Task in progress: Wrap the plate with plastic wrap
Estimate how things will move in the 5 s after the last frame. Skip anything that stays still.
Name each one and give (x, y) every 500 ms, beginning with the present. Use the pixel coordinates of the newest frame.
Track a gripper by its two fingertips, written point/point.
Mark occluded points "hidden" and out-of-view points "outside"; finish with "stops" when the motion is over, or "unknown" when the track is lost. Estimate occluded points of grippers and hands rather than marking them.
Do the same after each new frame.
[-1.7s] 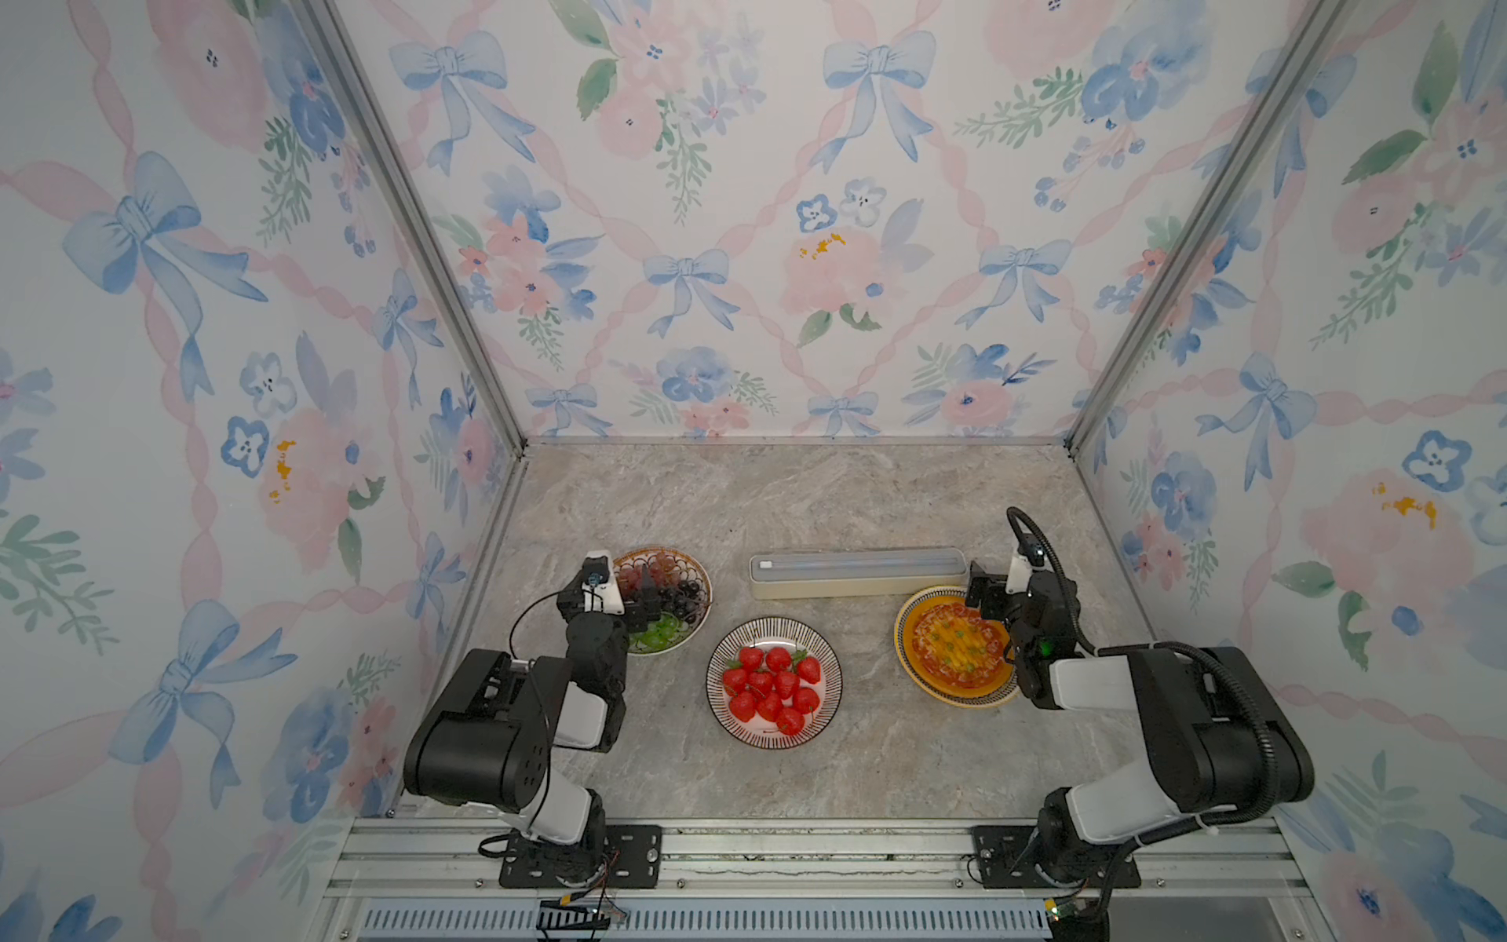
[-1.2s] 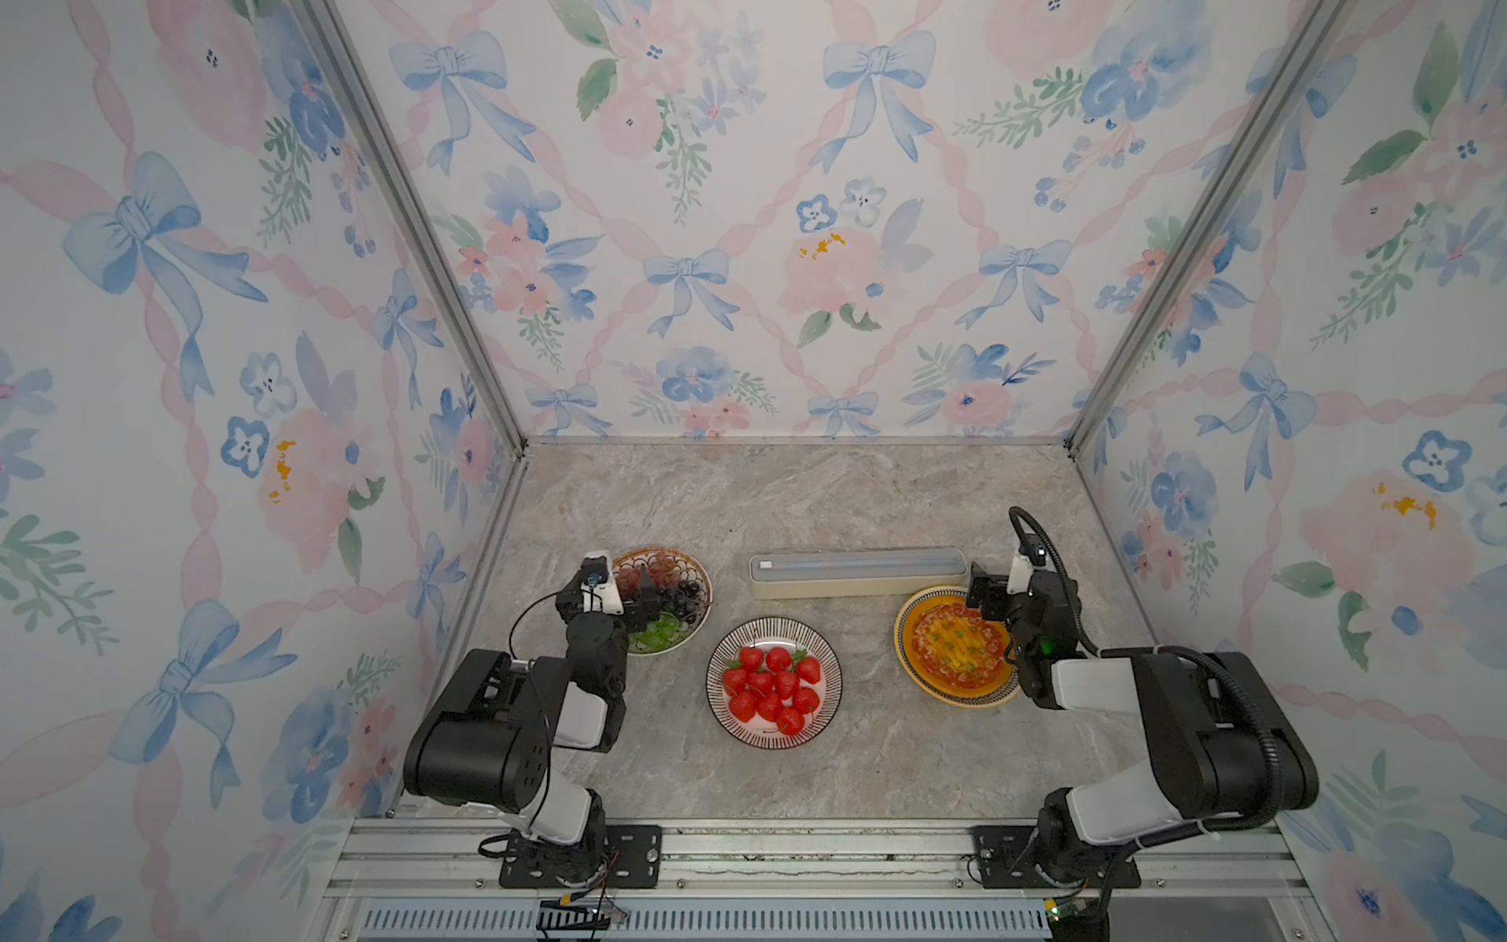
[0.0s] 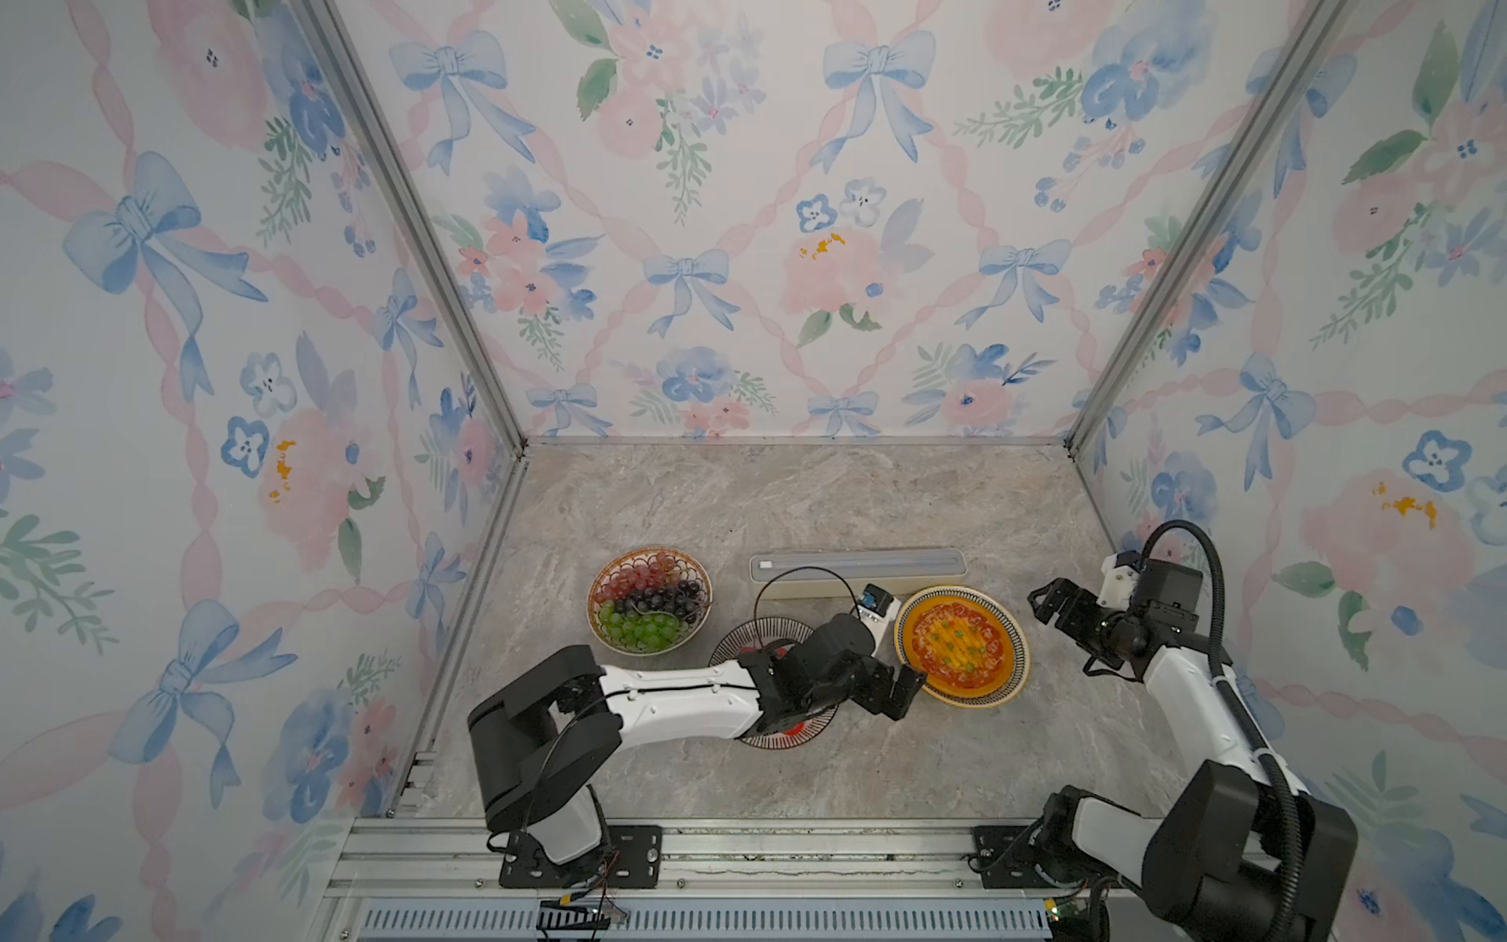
plate of pizza: (961, 645) (961, 645) (961, 645) (961, 645) (961, 645) (949, 644) (924, 644) (893, 645) (881, 645) stops
plate of strawberries: (775, 683) (775, 683) (774, 683) (773, 683) (761, 680) (729, 677) (697, 678) (670, 682) stops
plate of grapes: (650, 601) (650, 601) (650, 601) (650, 601) (650, 601) (639, 593) (625, 586) (616, 581) stops
robot's left gripper: (869, 644)/(923, 675) (875, 678)/(929, 707) (840, 649)/(894, 670) (841, 653)/(894, 678) (863, 681)/(915, 717) (830, 685)/(881, 722) (764, 668)/(816, 697) (739, 616)/(796, 633) (726, 548)/(778, 542) (737, 569)/(786, 560) (748, 576)/(795, 568)
robot's right gripper: (1032, 597)/(1078, 629) (1013, 610)/(1058, 643) (984, 614)/(1027, 643) (976, 615)/(1019, 643) (974, 621)/(1018, 650) (962, 627)/(1006, 652) (912, 634)/(957, 652) (928, 585)/(975, 604) (916, 536)/(965, 545) (904, 543)/(954, 547) (901, 548)/(951, 551)

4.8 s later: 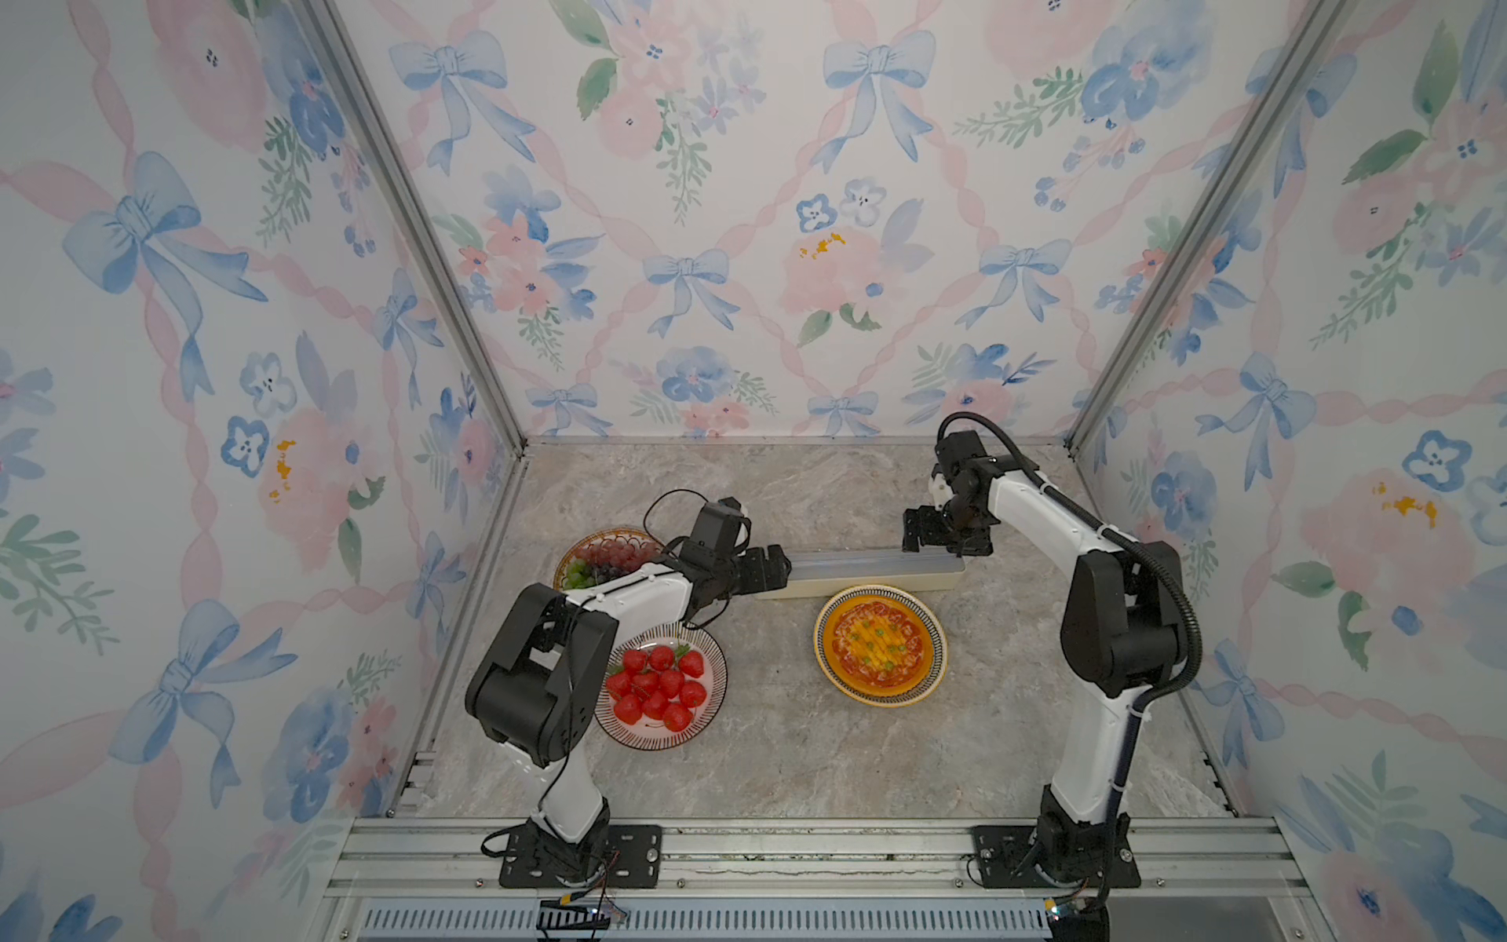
robot's right gripper: (904, 548)/(954, 552) (895, 547)/(945, 547) (880, 550)/(928, 550) (825, 551)/(868, 556) (831, 536)/(868, 547) (913, 525)/(949, 535) (909, 544)/(940, 552) (894, 552)/(915, 560) (916, 533)/(940, 542) (911, 556)/(938, 565) (873, 563)/(894, 573)

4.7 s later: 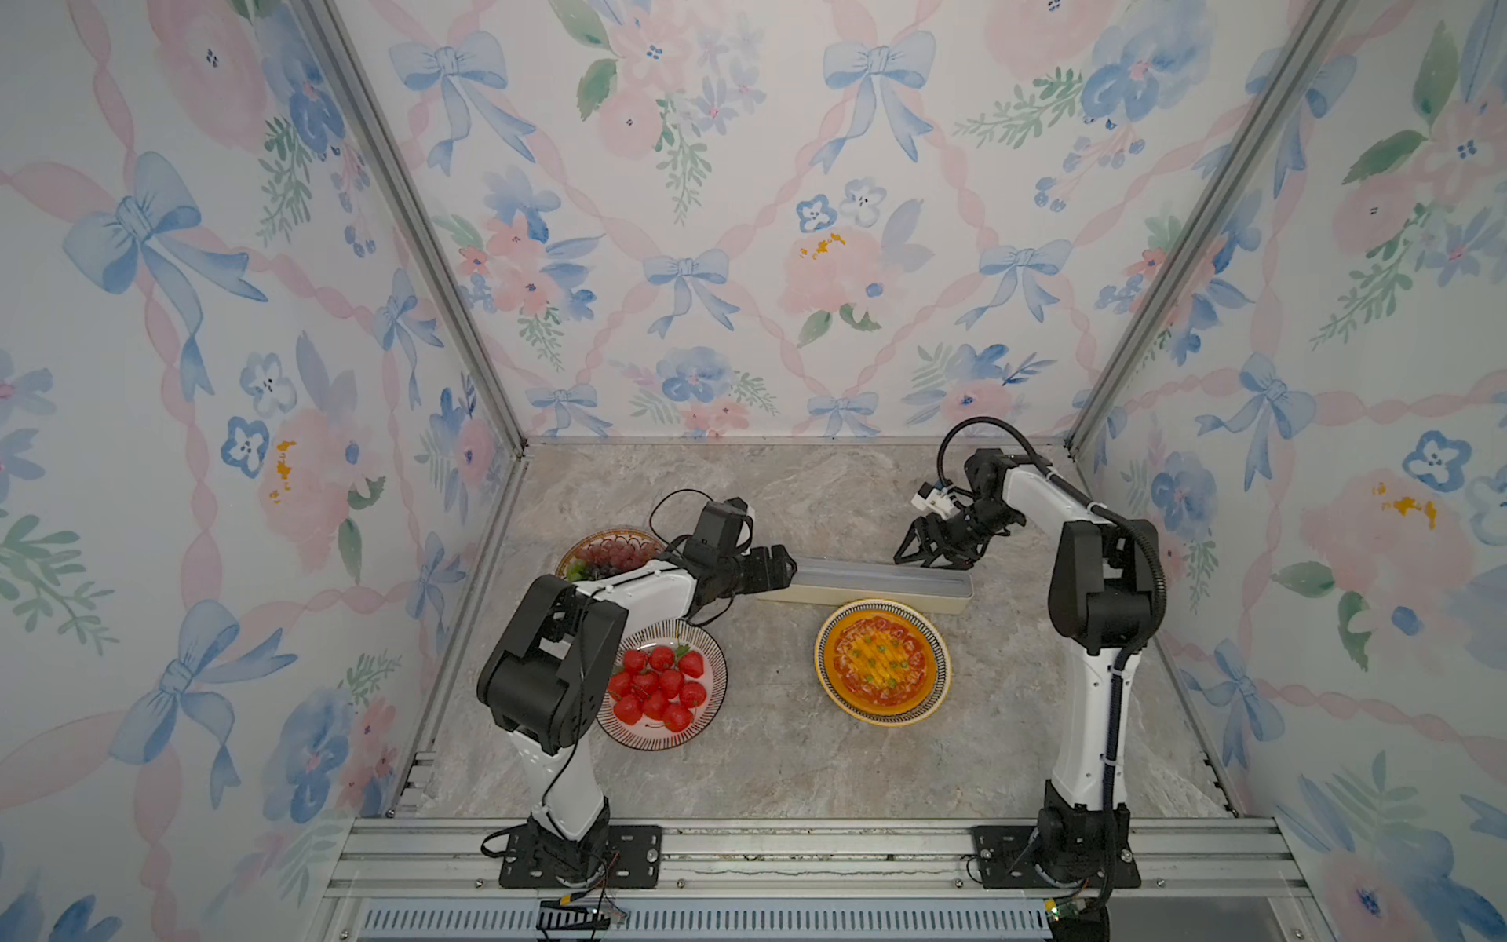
plastic wrap dispenser box: (864, 582) (867, 586) (869, 589) (867, 583) (867, 576) (865, 573) (864, 577) (864, 579) (865, 575) (870, 561) (873, 541)
clear plastic wrap sheet: hidden hidden hidden (862, 560) (860, 557) (858, 552) (857, 549) (857, 549) (858, 546) (863, 534) (868, 512)
robot's left gripper: (754, 576)/(797, 568) (756, 576)/(799, 569) (757, 576)/(800, 568) (743, 536)/(789, 540) (769, 512)/(805, 540) (799, 538)/(820, 558) (816, 553)/(817, 554) (816, 554)/(816, 555) (814, 554)/(816, 555) (815, 537)/(817, 538) (821, 501)/(822, 502)
robot's right gripper: (896, 561)/(921, 570) (867, 564)/(885, 573) (873, 570)/(878, 572) (883, 554)/(884, 554) (881, 548)/(882, 548) (881, 546)/(882, 546) (887, 539)/(903, 535) (896, 548)/(918, 546) (898, 555)/(898, 555) (907, 538)/(907, 538) (917, 508)/(917, 508)

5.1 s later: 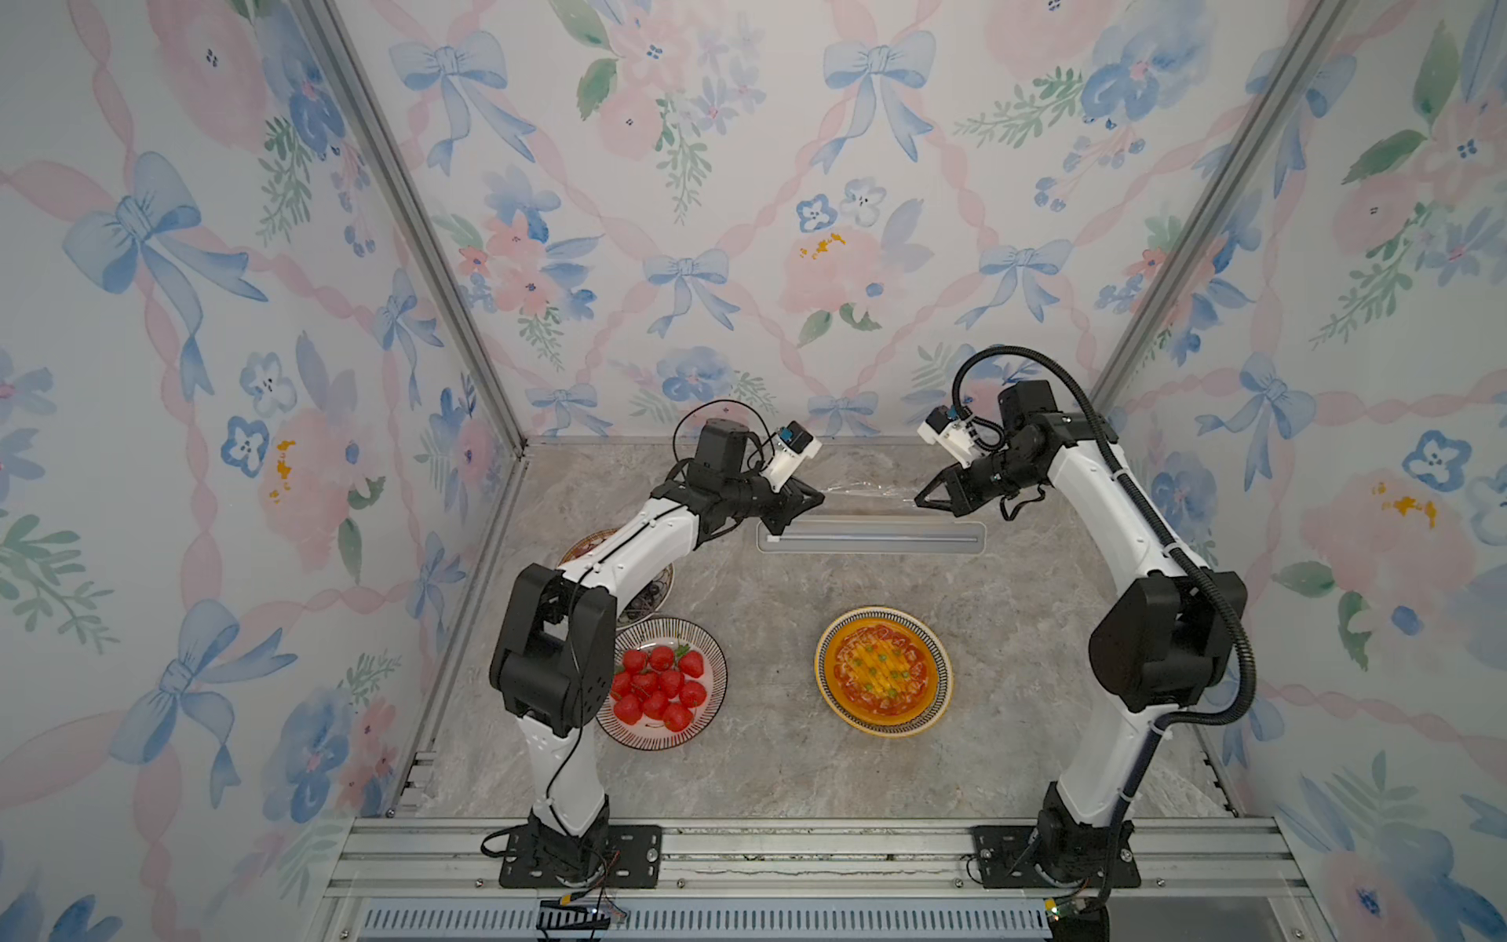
plastic wrap dispenser box: (874, 537) (881, 532) (871, 537) (871, 539) (873, 543) (876, 546) (874, 546) (875, 555) (877, 560) stops
robot's left gripper: (822, 498)/(823, 499) (824, 483)/(825, 485) (821, 477)/(822, 478) (821, 476)/(822, 478) (820, 473)/(821, 475) (820, 468)/(821, 469) (822, 461)/(824, 463) (824, 457)/(825, 459) stops
robot's right gripper: (916, 502)/(917, 502) (920, 477)/(921, 476) (918, 474)/(919, 473) (921, 474)/(922, 473) (923, 471)/(924, 470) (928, 465)/(928, 464) (933, 460)/(935, 459) (937, 457)/(938, 456) (945, 453)/(946, 452) (949, 449)/(950, 447) (952, 444)/(954, 443)

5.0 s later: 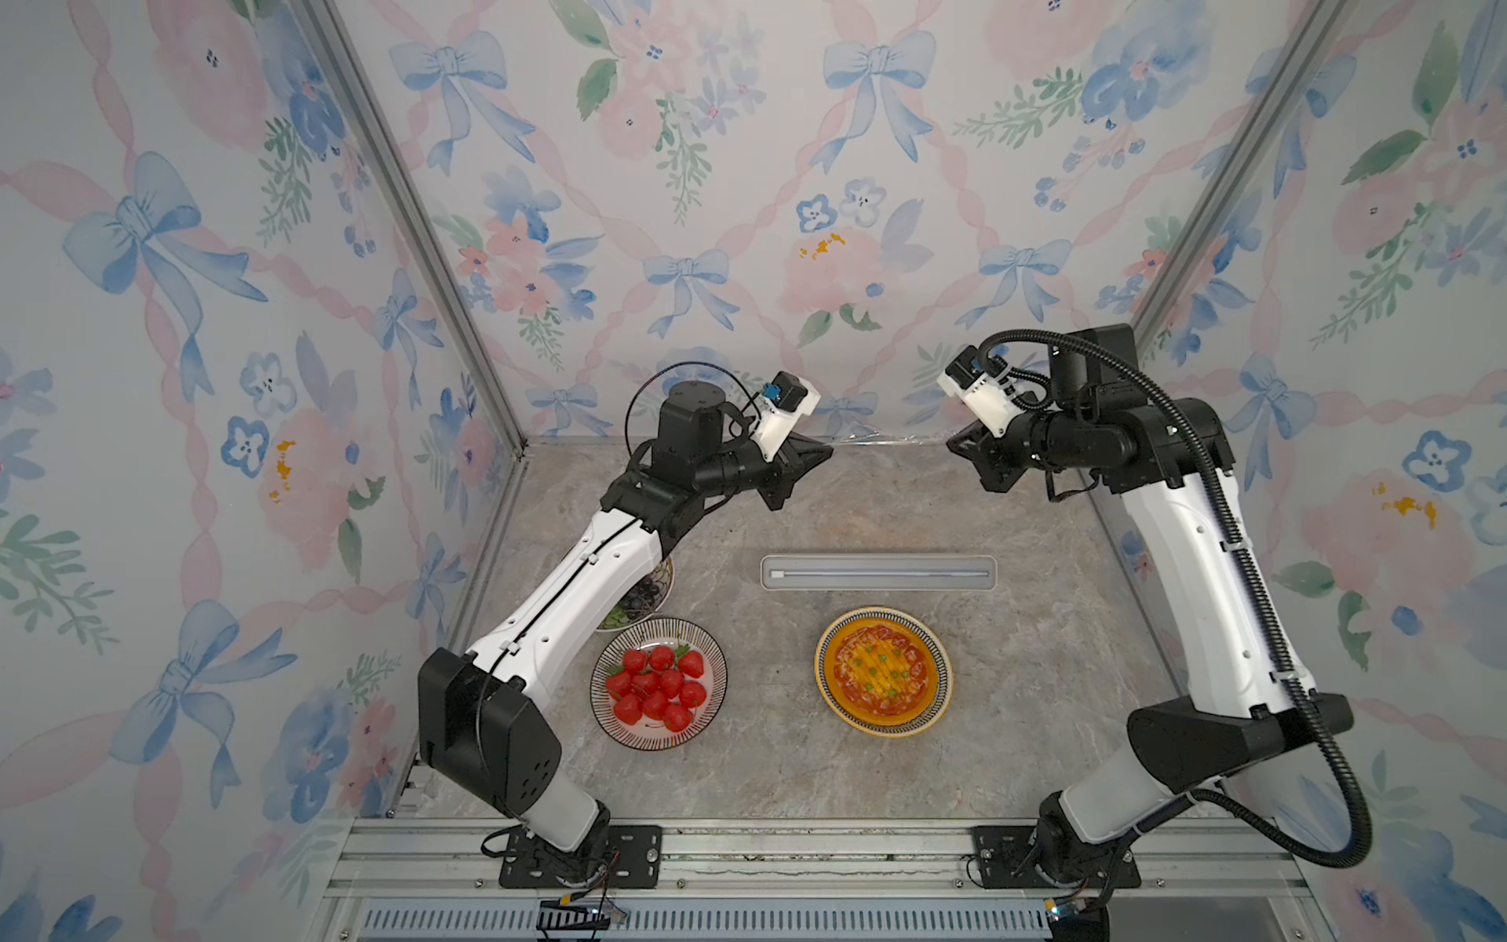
clear plastic wrap sheet: (885, 502) (883, 502) (885, 499) (882, 502) (881, 509) (881, 556) (880, 622) (879, 647) (878, 671) stops
robot's left gripper: (828, 449)/(830, 451) (831, 439)/(832, 441) (831, 439)/(832, 441) (833, 440)/(835, 442) (830, 443)/(832, 445) (828, 543)/(829, 545) (830, 656)/(831, 658) (828, 719)/(829, 721) (828, 747)/(830, 749) (830, 754)/(831, 755) (837, 733)/(839, 737)
robot's right gripper: (952, 444)/(954, 443) (954, 439)/(956, 438) (955, 435)/(956, 433) (954, 433)/(955, 432) (947, 446)/(948, 445) (942, 564)/(943, 562) (950, 662)/(951, 662) (949, 721)/(951, 721) (942, 747)/(944, 747) (937, 746)/(939, 746) (940, 740)/(969, 746)

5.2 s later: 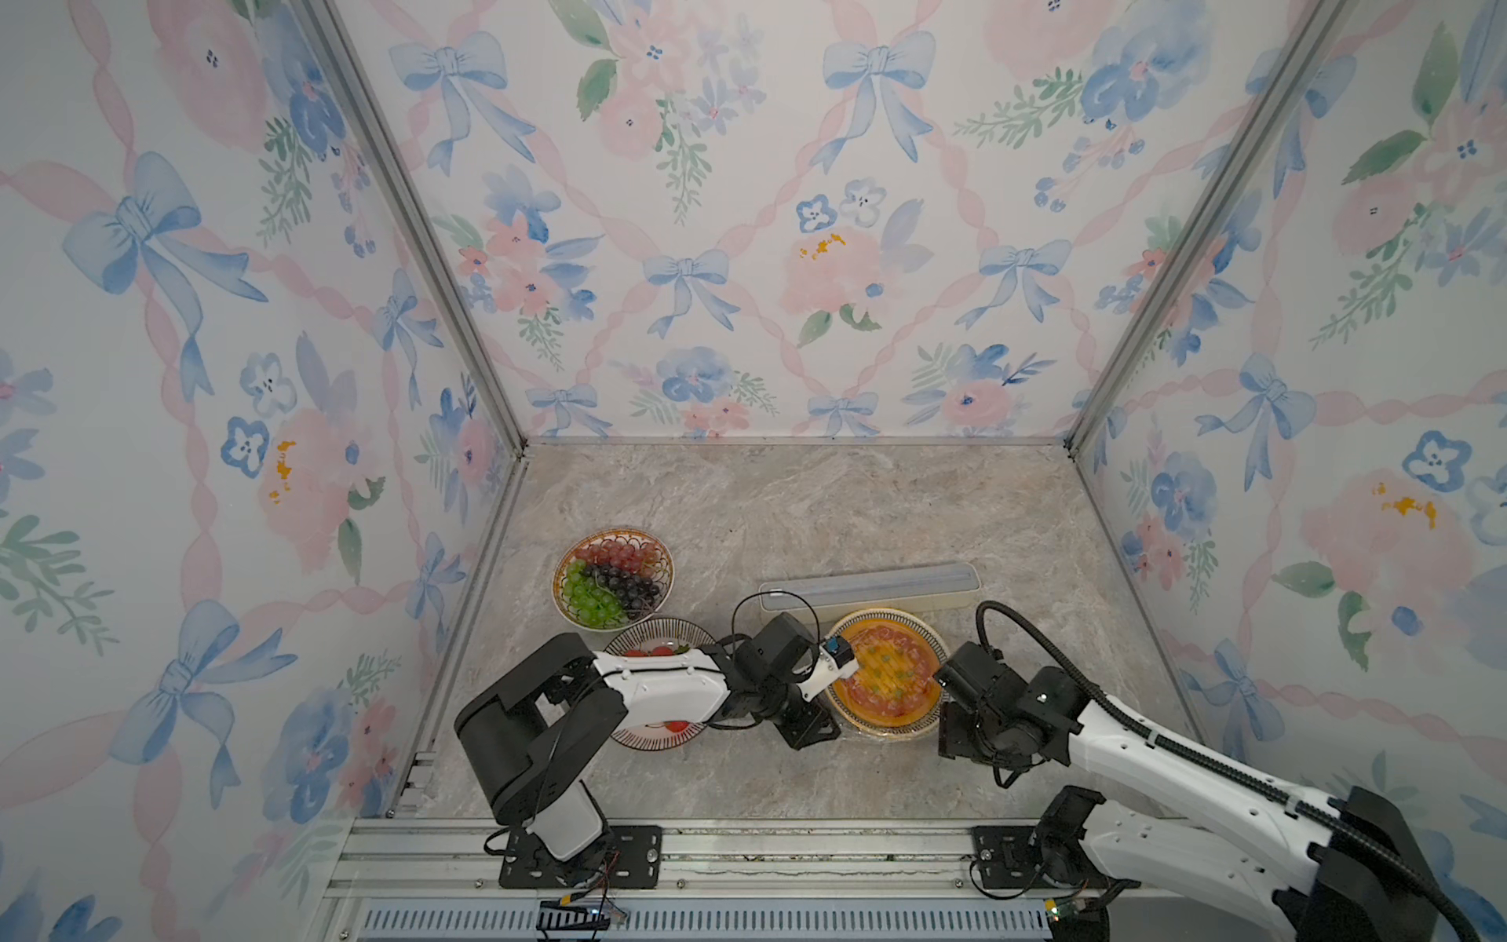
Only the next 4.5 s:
robot's left gripper: (828, 724)/(837, 736) (814, 711)/(839, 729) (829, 725)/(860, 735) (846, 723)/(876, 728) (829, 708)/(859, 712) (818, 720)/(850, 723) (847, 726)/(877, 731) (848, 712)/(880, 715) (826, 691)/(857, 690) (813, 665)/(845, 665)
robot's right gripper: (943, 739)/(988, 748) (924, 698)/(974, 731) (908, 685)/(946, 726) (896, 665)/(924, 708) (920, 690)/(957, 733) (885, 680)/(921, 720) (907, 658)/(937, 703) (933, 651)/(968, 694) (886, 639)/(924, 673) (922, 619)/(963, 652)

